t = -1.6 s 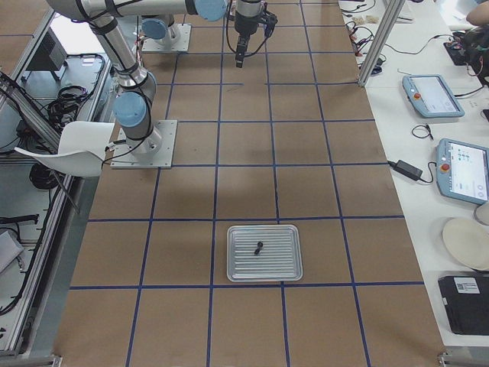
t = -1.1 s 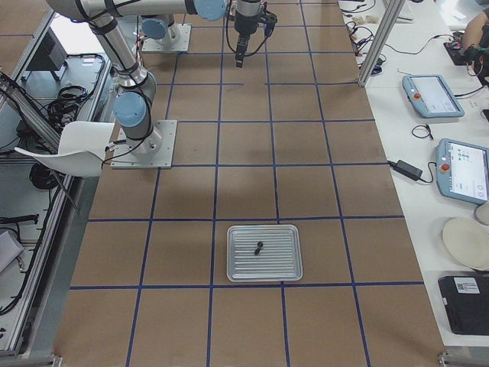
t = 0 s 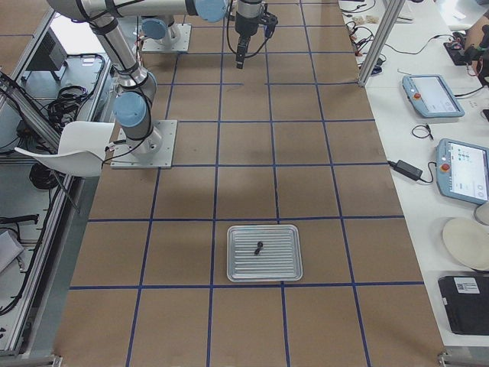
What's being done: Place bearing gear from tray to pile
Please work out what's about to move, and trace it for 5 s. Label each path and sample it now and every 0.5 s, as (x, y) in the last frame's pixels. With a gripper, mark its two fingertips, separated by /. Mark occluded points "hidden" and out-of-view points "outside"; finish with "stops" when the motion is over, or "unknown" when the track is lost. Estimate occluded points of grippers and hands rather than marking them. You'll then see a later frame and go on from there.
robot's right gripper: (244, 54)/(240, 68) (249, 57)/(246, 72) (250, 77)/(253, 94) (248, 99)/(256, 118) (247, 128)/(261, 147) (253, 171)/(271, 189) (251, 198)/(271, 214) (250, 218)/(272, 232) (254, 231)/(275, 241) (256, 236)/(274, 244) (257, 238)/(273, 244)

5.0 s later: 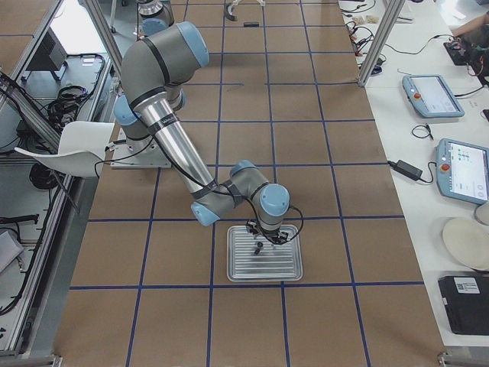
small black bearing gear: (260, 245) (260, 245) (260, 244) (259, 241) (262, 217) (271, 169) (280, 121) (279, 91) (267, 79) (260, 76) (257, 79)
robot's left gripper: outside outside outside outside outside outside outside outside outside outside (254, 12)/(255, 22)
robot's right gripper: (257, 238)/(273, 244) (256, 239)/(271, 245) (254, 242)/(268, 248) (253, 246)/(259, 249) (266, 224)/(272, 227) (281, 172)/(286, 176) (287, 115)/(289, 119) (277, 80)/(278, 84) (266, 71)/(266, 75) (256, 74)/(256, 77) (258, 70)/(259, 80)

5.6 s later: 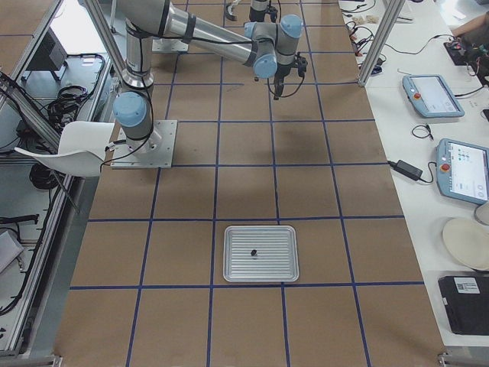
small black bearing gear: (257, 80) hidden (257, 80) (257, 80) (257, 80) hidden hidden hidden (261, 6) (259, 10) (256, 16)
robot's left gripper: (252, 37)/(253, 47) (254, 62)/(256, 73) (255, 71)/(257, 82) (256, 72)/(258, 83) (257, 74)/(258, 82) (262, 70)/(262, 74) (271, 34)/(272, 38) (267, 3)/(267, 6) (260, 2)/(260, 4) (256, 10)/(256, 13) (257, 5)/(257, 12)
robot's right gripper: (275, 86)/(275, 100) (278, 119)/(277, 137) (265, 159)/(267, 181) (254, 189)/(259, 212) (249, 214)/(258, 237) (255, 230)/(265, 253) (257, 240)/(267, 261) (255, 239)/(264, 259) (253, 243)/(260, 259) (250, 248)/(255, 260) (250, 251)/(253, 258)

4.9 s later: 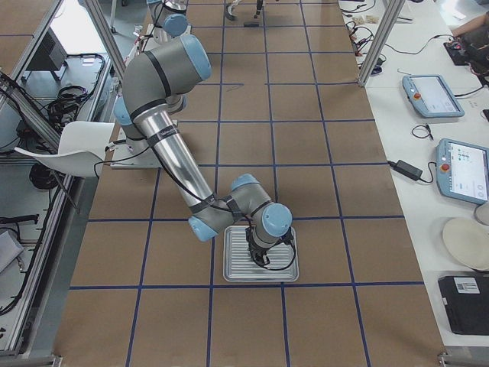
small black bearing gear: (253, 252) (254, 250) (267, 214) (275, 161) (274, 109) (267, 81) (257, 74) (252, 74) stops
robot's left gripper: (257, 7)/(256, 14) outside/(256, 3) outside outside outside outside outside outside outside (258, 22)/(259, 32) (253, 56)/(255, 67)
robot's right gripper: (250, 250)/(254, 258) (251, 253)/(252, 257) (264, 214)/(266, 218) (280, 148)/(280, 151) (276, 99)/(276, 102) (267, 76)/(267, 78) (256, 73)/(255, 75) (251, 72)/(250, 74) (258, 63)/(254, 73) (265, 61)/(261, 76) (264, 71)/(261, 87)

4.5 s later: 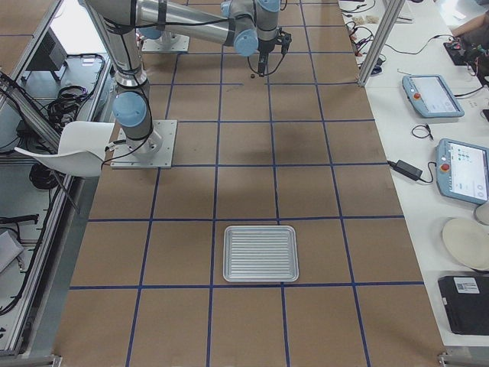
robot's left gripper: (258, 21)/(259, 31) (253, 55)/(255, 66) (253, 69)/(255, 80) (254, 71)/(256, 81) (255, 75)/(255, 78) (256, 71)/(257, 74) (264, 51)/(265, 54) (266, 25)/(266, 27) (261, 13)/(261, 15) (261, 8)/(261, 10) (258, 8)/(258, 10)
robot's right gripper: (265, 61)/(261, 76) (264, 71)/(261, 87) (259, 69)/(256, 84) (258, 60)/(256, 77) (257, 56)/(255, 73) (254, 57)/(253, 72) stops

